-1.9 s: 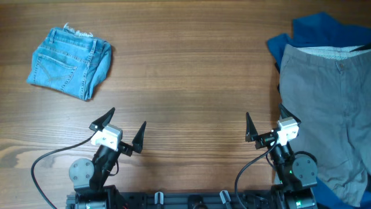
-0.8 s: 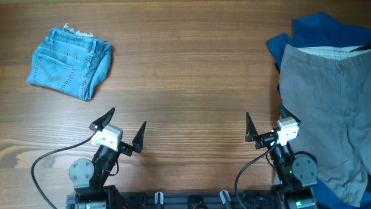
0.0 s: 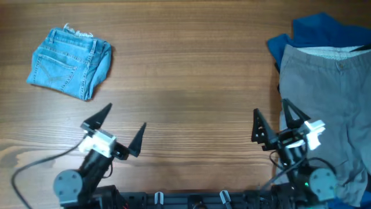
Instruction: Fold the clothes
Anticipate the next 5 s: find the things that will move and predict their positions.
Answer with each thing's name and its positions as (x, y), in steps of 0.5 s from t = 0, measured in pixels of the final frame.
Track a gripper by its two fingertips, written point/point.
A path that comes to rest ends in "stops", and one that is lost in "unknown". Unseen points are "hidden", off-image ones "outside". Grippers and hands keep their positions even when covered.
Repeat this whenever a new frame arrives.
grey shorts: (330, 119) (330, 119) (330, 119) (330, 119) (330, 119) (330, 119) (297, 100) (235, 87) (184, 103) (184, 103) (171, 95)
robot's left gripper: (112, 104)/(144, 121) (96, 59)/(127, 63) (100, 59)/(128, 60) (102, 61)/(129, 61) (102, 62)/(129, 61) (102, 62)/(129, 61) (101, 59)/(129, 59) (63, 54)/(99, 56) (106, 53)/(128, 53) (141, 80)/(141, 80) (122, 64)/(124, 62)
robot's right gripper: (253, 114)/(281, 103) (261, 43)/(294, 48) (280, 49)/(303, 59) (285, 64)/(303, 69) (283, 54)/(305, 58) (286, 55)/(305, 59) (309, 48)/(309, 48) (142, 79)/(153, 68) (231, 34)/(257, 34) (238, 59)/(259, 63) (226, 81)/(246, 83)

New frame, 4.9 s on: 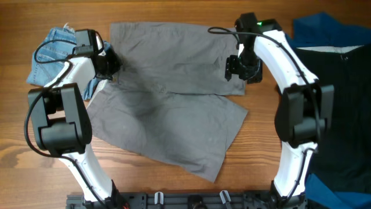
grey shorts: (170, 96) (176, 89) (191, 81) (191, 81) (191, 77) (191, 74) (191, 74) (190, 72) stops
robot's left gripper: (119, 65)/(120, 64) (110, 54)/(121, 49) (107, 72)/(122, 67) (111, 91)/(127, 86) (112, 92)/(128, 86) (124, 90)/(140, 87) (128, 80)/(140, 78) (140, 76)/(140, 76) (125, 49)/(125, 49) (119, 59)/(129, 54) (131, 64)/(142, 61)
robot's right gripper: (228, 79)/(247, 81) (243, 57)/(244, 58) (257, 63)/(271, 68) (260, 89)/(271, 94) (263, 85)/(263, 85) (267, 57)/(267, 57) (267, 58)/(267, 58) (267, 59)/(267, 59) (267, 60)/(267, 60) (266, 68)/(277, 72) (267, 72)/(278, 77)

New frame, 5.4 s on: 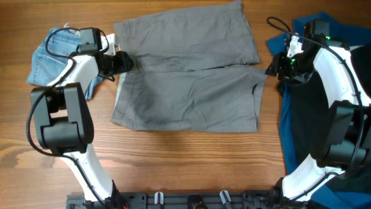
robot's left gripper: (123, 66)/(134, 63) (130, 57)/(130, 57) (122, 39)/(122, 39) (122, 44)/(122, 44) (120, 44)/(123, 43) (129, 46)/(131, 46) (140, 59)/(140, 59) (139, 57)/(139, 57) (132, 56)/(142, 54) (97, 90)/(107, 85) (113, 124)/(123, 115)
robot's right gripper: (266, 72)/(278, 76) (266, 72)/(278, 76) (266, 71)/(279, 76) (250, 77)/(260, 80) (260, 73)/(267, 74) (246, 77)/(255, 77) (249, 79)/(260, 79) (263, 81)/(263, 81) (266, 78)/(276, 81) (261, 87)/(272, 91) (249, 115)/(260, 121)

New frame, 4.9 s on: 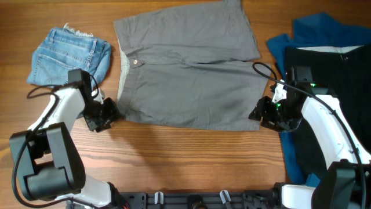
grey shorts: (191, 67) (191, 67) (191, 67) (191, 68) (189, 71) (190, 75) (192, 78) (191, 74) (187, 76) (187, 77) (194, 81)
robot's left gripper: (112, 126)/(122, 119) (120, 123)/(126, 117) (121, 118)/(129, 111) (124, 114)/(124, 114) (123, 126)/(123, 126) (104, 122)/(105, 122) (112, 103)/(112, 103) (111, 78)/(112, 78) (94, 101)/(118, 89) (116, 104)/(120, 102) (113, 82)/(116, 81)
robot's right gripper: (249, 117)/(260, 123) (251, 115)/(262, 121) (253, 114)/(264, 119) (245, 125)/(259, 131) (258, 122)/(259, 122) (285, 86)/(285, 86) (267, 43)/(267, 43) (246, 17)/(246, 17) (249, 52)/(268, 58) (259, 86)/(259, 86) (263, 75)/(272, 77)

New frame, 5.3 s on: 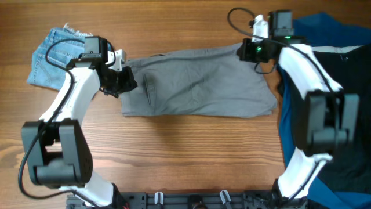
grey shorts: (198, 83) (210, 81) (213, 80) (212, 82) (212, 82) (215, 83) (183, 85) (193, 90) (199, 91) stops
robot's left gripper: (133, 86)/(137, 85) (128, 95)/(144, 90) (152, 90)/(154, 89) (124, 93)/(136, 89) (131, 87)/(151, 78) (158, 86)/(164, 84) (123, 75)/(123, 75) (168, 64)/(171, 64) (194, 82)/(222, 83) (176, 81)/(176, 81) (173, 106)/(175, 106)
robot's right gripper: (237, 52)/(237, 52) (259, 56)/(261, 58) (241, 103)/(241, 103) (258, 106)/(260, 106) (246, 92)/(248, 92) (234, 100)/(235, 100) (240, 96)/(242, 96) (243, 95)/(246, 95) (242, 94)/(248, 95) (224, 88)/(224, 87) (237, 89)/(238, 89)

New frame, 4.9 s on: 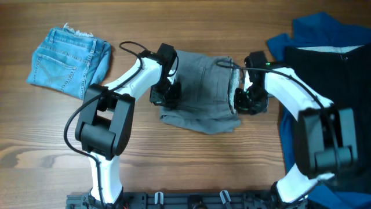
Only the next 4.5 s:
grey shorts: (201, 92) (201, 92) (199, 93) (201, 94) (201, 83) (205, 80) (183, 66) (110, 49) (72, 47) (73, 51)
robot's left gripper: (173, 106)/(175, 106) (173, 105)/(177, 105) (165, 101)/(176, 100) (165, 121)/(166, 121) (140, 81)/(153, 72) (179, 101)/(194, 82) (189, 91)/(190, 91) (77, 22)/(77, 21) (39, 78)/(50, 53) (73, 76)/(80, 70)
robot's right gripper: (239, 110)/(239, 110) (226, 74)/(226, 74) (249, 81)/(250, 81) (240, 81)/(241, 81) (232, 83)/(232, 83) (232, 83)/(232, 83) (234, 87)/(235, 87) (239, 70)/(240, 70) (238, 69)/(239, 70) (244, 71)/(244, 71)

